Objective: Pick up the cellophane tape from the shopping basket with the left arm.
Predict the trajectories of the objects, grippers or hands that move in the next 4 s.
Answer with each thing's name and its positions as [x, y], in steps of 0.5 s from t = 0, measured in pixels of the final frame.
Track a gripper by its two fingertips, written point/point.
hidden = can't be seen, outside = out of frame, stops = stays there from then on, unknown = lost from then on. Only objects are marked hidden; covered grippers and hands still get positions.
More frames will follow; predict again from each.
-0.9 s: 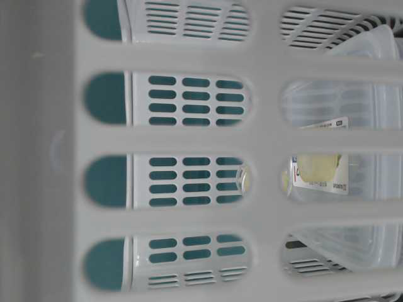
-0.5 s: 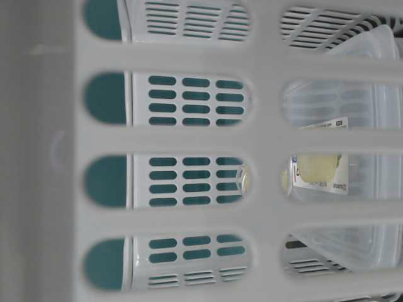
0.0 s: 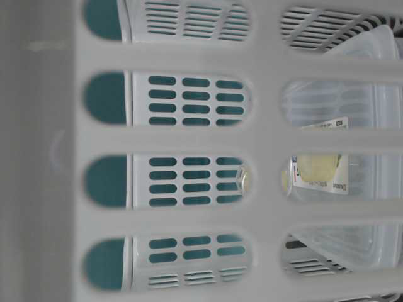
yellowish cellophane tape roll: [317, 165] [317, 165] [317, 165] [317, 165] [319, 165] [216, 170] [128, 174] hidden [71, 178]
black robot gripper: outside [130, 232]/[125, 224] [204, 174]/[205, 164] [315, 153]/[301, 139] [348, 156]/[330, 144] [238, 157]/[226, 155] [142, 159]/[136, 165] outside outside

